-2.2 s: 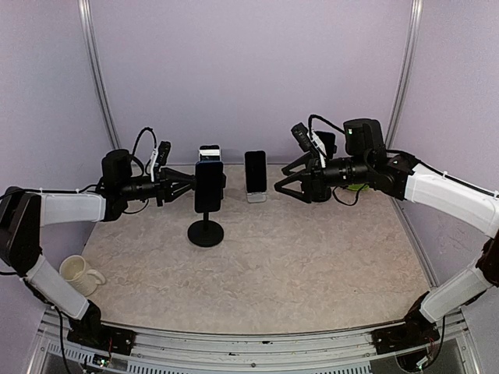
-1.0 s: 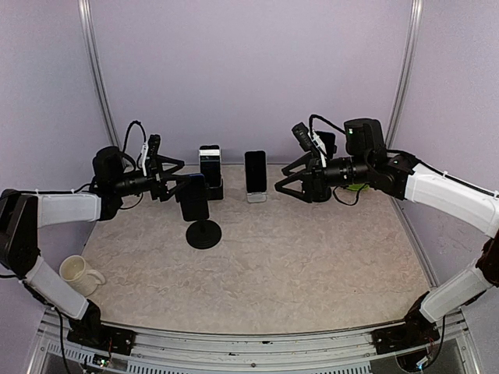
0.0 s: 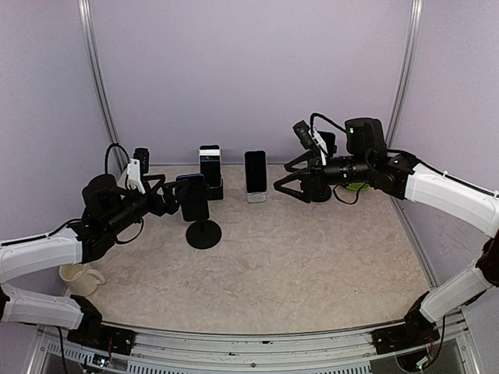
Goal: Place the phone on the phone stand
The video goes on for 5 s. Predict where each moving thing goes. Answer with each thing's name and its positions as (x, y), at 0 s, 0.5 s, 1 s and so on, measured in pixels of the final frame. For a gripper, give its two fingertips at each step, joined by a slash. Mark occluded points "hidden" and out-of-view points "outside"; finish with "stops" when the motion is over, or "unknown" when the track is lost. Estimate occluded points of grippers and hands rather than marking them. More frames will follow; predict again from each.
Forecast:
dark blue smartphone: (193, 197) (193, 197) (190, 196) (184, 196) (176, 198) (173, 198) stops
black round-base phone stand: (201, 220) (201, 220) (199, 220) (196, 220) (192, 220) (190, 219) stops
robot's left gripper: (165, 177)/(188, 182) (161, 194)/(179, 195) (163, 200)/(177, 201) (153, 199)/(166, 198) (144, 193)/(162, 191) (152, 188)/(175, 189) (164, 173)/(186, 177) (155, 170)/(179, 173) (146, 170)/(171, 177) (157, 166)/(177, 180) (161, 164)/(181, 177)

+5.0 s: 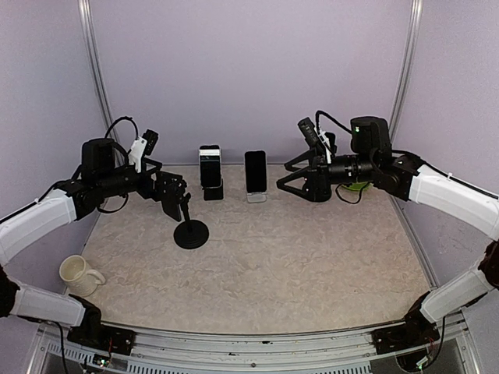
dark blue smartphone: (171, 198) (171, 198) (170, 197) (163, 188) (159, 173) (161, 157) (158, 151) (156, 151) (154, 154) (151, 155) (148, 156)
black round-base phone stand: (188, 218) (188, 218) (187, 218) (178, 211) (170, 197) (167, 181) (163, 174) (162, 172) (161, 175) stops
robot's left gripper: (161, 165)/(181, 178) (163, 171)/(180, 180) (164, 172)/(179, 180) (154, 164)/(172, 168) (151, 147)/(171, 150) (153, 134)/(174, 137) (149, 131)/(169, 132) (144, 126)/(165, 126) (144, 131)/(164, 130) (139, 137)/(159, 134) (133, 131)/(160, 126)

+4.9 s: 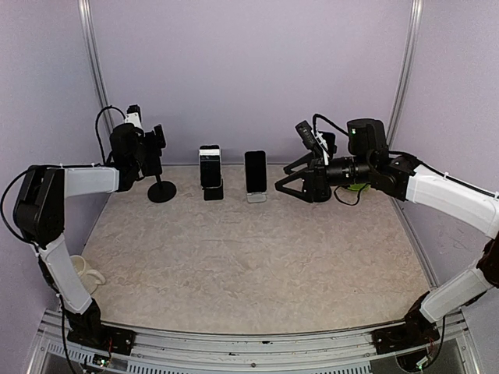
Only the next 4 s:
robot's left gripper: (133, 131)/(160, 127) (120, 123)/(148, 115) (116, 139)/(145, 130) (140, 183)/(169, 179) (133, 209)/(162, 208) (109, 203)/(134, 196) (98, 206)/(126, 198) (96, 211)/(125, 204) (92, 216)/(121, 209)
robot's right gripper: (277, 186)/(286, 171) (277, 186)/(288, 172) (282, 199)/(301, 186) (303, 212)/(329, 201) (322, 222)/(349, 213) (362, 207)/(389, 205) (375, 213)/(404, 215) (389, 215)/(418, 219) (384, 218)/(414, 220)

